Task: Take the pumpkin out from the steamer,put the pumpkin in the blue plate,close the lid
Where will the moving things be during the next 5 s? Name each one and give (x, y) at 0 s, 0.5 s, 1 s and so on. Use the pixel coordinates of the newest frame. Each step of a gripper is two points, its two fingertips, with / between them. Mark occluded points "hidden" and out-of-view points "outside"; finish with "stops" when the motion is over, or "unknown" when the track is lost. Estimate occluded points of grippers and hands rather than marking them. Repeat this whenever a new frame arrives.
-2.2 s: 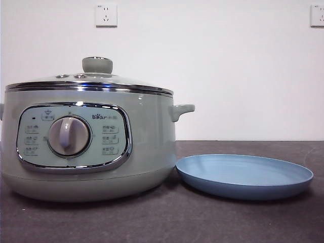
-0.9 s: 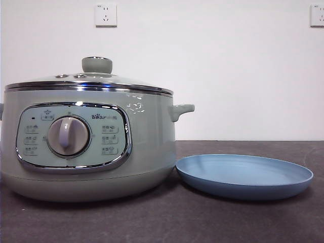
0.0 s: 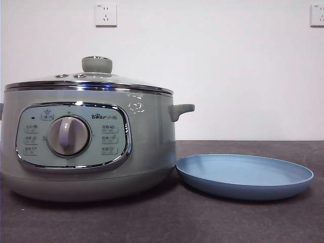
glass steamer lid with knob: (90, 79) (90, 79) (90, 79) (90, 79) (90, 79) (87, 65) (84, 42) hidden hidden hidden hidden
left gripper: outside outside (57, 21)/(86, 13) (82, 63)/(112, 53) (88, 74)/(115, 70) (87, 57)/(110, 54) (82, 28)/(105, 25) outside outside outside outside
right gripper: outside (317, 6)/(319, 9) (314, 9)/(316, 12) (316, 11)/(318, 15) (317, 11)/(319, 15) (311, 11)/(313, 14) (290, 9)/(295, 15) (204, 1)/(225, 32) (105, 42)/(149, 63) (68, 111)/(120, 116) (98, 61)/(147, 68)

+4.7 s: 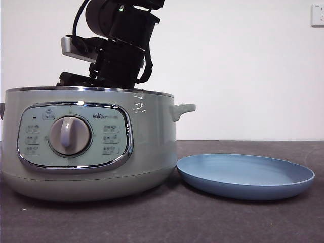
glass steamer lid with knob: hidden hidden hidden hidden hidden hidden (67, 12) (90, 51) (89, 78) (91, 79) (91, 79)
orange pumpkin: hidden (157, 19) (255, 26) (254, 110) (251, 157) (251, 162) stops
left gripper: outside outside outside outside outside outside outside (90, 38)/(114, 36) (90, 71)/(114, 68) (91, 74)/(115, 71) (80, 61)/(110, 57)
right gripper: (71, 138)/(127, 143) (130, 22)/(178, 28) (225, 38)/(282, 31) (226, 121)/(275, 111) (223, 166)/(270, 157) (227, 122)/(274, 122) (239, 39)/(287, 52) (252, 15)/(302, 27) (254, 15)/(303, 28) (254, 15)/(303, 28) (256, 13)/(303, 25)

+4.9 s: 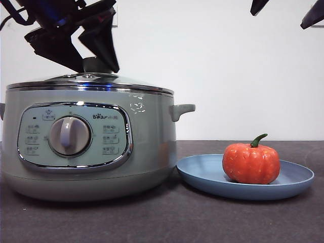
left gripper: (87, 74)/(117, 71) (52, 8)/(81, 1) (2, 40)/(17, 34) (0, 45)/(10, 39) (0, 48)/(8, 42) outside outside outside outside outside outside
right gripper: (254, 15)/(303, 28) (264, 3)/(306, 15) (304, 23)/(308, 29) (305, 27)/(308, 33) (305, 30)/(308, 36) stops

